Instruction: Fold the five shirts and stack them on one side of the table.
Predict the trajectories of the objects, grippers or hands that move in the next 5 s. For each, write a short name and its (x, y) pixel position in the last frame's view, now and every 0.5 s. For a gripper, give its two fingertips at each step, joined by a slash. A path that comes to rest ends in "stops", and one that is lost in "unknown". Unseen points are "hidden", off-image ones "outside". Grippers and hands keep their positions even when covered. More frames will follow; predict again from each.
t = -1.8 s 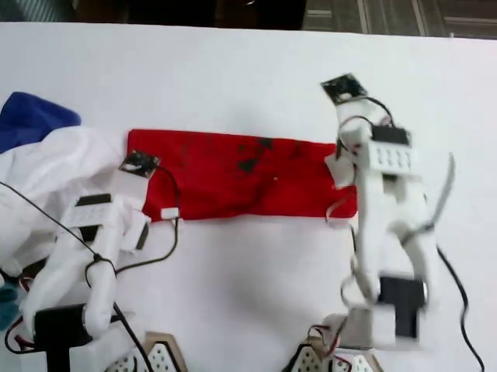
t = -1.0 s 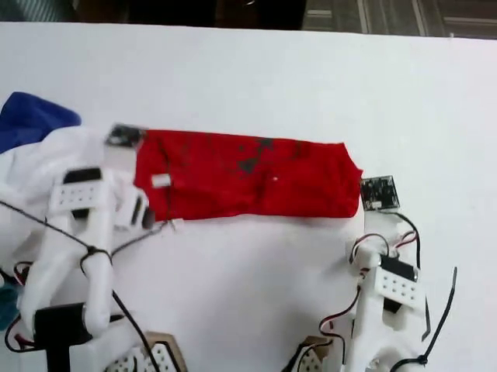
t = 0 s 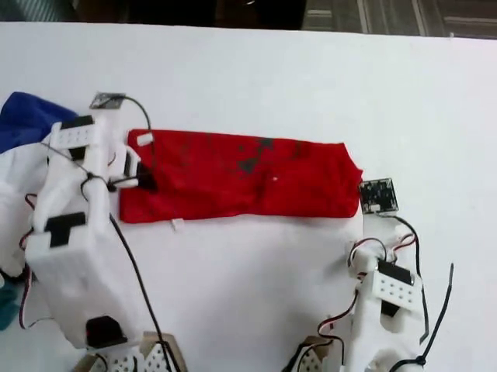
red shirt: (239, 176) (239, 176) (231, 176) (247, 174) (273, 170) (291, 169) (295, 172) (299, 176) stops
left gripper: (111, 194)/(156, 189) (113, 195)/(155, 191) (129, 190)/(137, 189) (174, 165)/(182, 166) (248, 165)/(254, 168) (298, 165)/(306, 173) (313, 168)/(327, 182) (328, 170)/(349, 191) (276, 157)/(283, 161) (303, 170)/(309, 175) (308, 165)/(313, 170)
right gripper: (360, 263)/(368, 263) (360, 263)/(368, 263) (360, 262)/(367, 263) (360, 262)/(367, 263) (360, 262)/(367, 263) (363, 262)/(371, 264) (373, 263)/(380, 265) (382, 264)/(390, 267) stops

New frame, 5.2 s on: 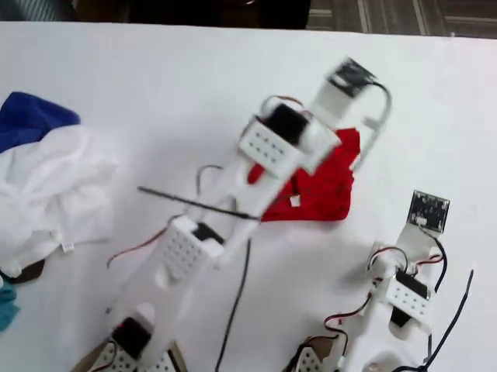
red shirt: (299, 176) (299, 176) (299, 177) (300, 178) (302, 179) (304, 180) (306, 181) (307, 183) (308, 184) (308, 184) (299, 180)
left gripper: (304, 158)/(309, 164) (282, 157)/(288, 160) (304, 168)/(310, 173) (326, 180)/(332, 185) (331, 185)/(336, 191) (330, 190)/(336, 195) (330, 194)/(335, 199) (330, 193)/(336, 198) (331, 192)/(336, 198) (267, 153)/(274, 156) (240, 152)/(248, 154)

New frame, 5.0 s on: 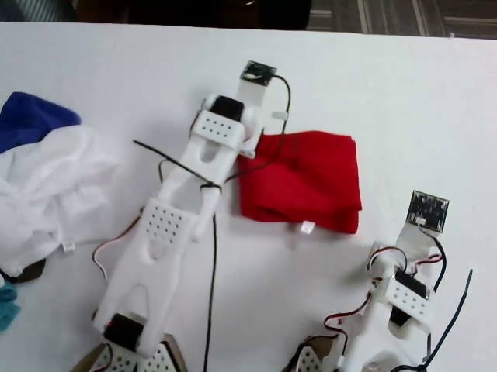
left gripper: (240, 152)/(248, 154) (250, 163)/(257, 166) (265, 179)/(272, 182) (257, 192)/(263, 196) (251, 202)/(258, 206) (250, 199)/(257, 203) (239, 212)/(246, 216) (211, 206)/(222, 211) (168, 215)/(182, 220) (149, 235)/(160, 238) (141, 244)/(151, 246)
right gripper: (382, 264)/(390, 267) (382, 264)/(390, 267) (382, 264)/(390, 267) (382, 264)/(390, 267) (382, 264)/(390, 267) (382, 264)/(390, 267) (381, 264)/(389, 267) (380, 263)/(388, 267) (370, 250)/(378, 252) (346, 215)/(354, 215) (332, 212)/(340, 211)

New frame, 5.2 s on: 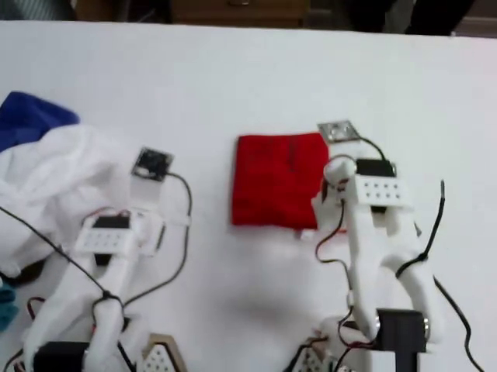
red shirt: (295, 182) (295, 182) (295, 182) (295, 182) (295, 182) (296, 182) (295, 182) (296, 179) (322, 163) (389, 146) (409, 135)
right gripper: (329, 219)/(337, 218) (340, 195)/(348, 193) (327, 212)/(335, 211) (338, 186)/(346, 185) (332, 181)/(341, 181) (321, 185)/(335, 184) (311, 194)/(332, 192) (315, 188)/(323, 188) (348, 168)/(356, 169) (412, 151)/(420, 152) (432, 144)/(440, 145)

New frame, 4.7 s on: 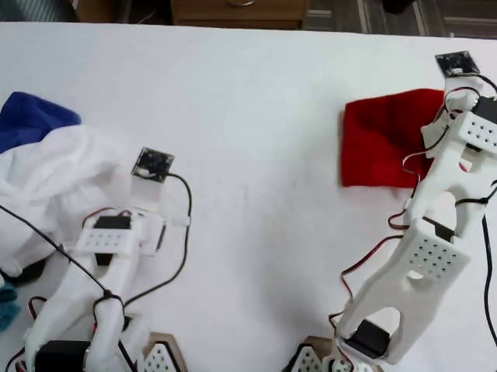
left gripper: (141, 245)/(151, 247) (141, 245)/(151, 247) (141, 245)/(151, 247) (141, 245)/(151, 247) (141, 245)/(151, 247) (141, 245)/(151, 247) (141, 245)/(151, 247) (141, 245)/(151, 247) (141, 245)/(151, 247) (85, 209)/(116, 209) (22, 205)/(57, 208)
right gripper: (429, 146)/(436, 147) (435, 143)/(443, 144) (434, 139)/(446, 142) (456, 122)/(466, 124) (464, 117)/(473, 120) (462, 121)/(471, 124) (389, 207)/(398, 209) (349, 249)/(357, 249) (347, 256)/(355, 256) stops

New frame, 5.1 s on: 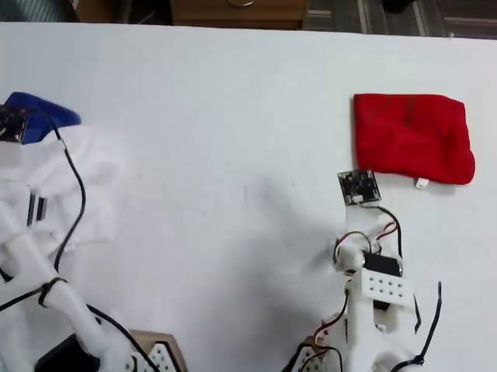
white shirt: (51, 195) (52, 195) (53, 195) (54, 190) (54, 189) (54, 192) (90, 182) (152, 166) (213, 150) (212, 167) (212, 184)
left gripper: (9, 206)/(45, 211) (10, 215)/(35, 219) (11, 223)/(24, 226) (21, 206)/(30, 209) (11, 207)/(32, 214) (3, 232)/(19, 238) (45, 225)/(54, 229) (116, 193)/(125, 198) (186, 161)/(196, 167) (175, 175)/(193, 180) (164, 189)/(190, 193)

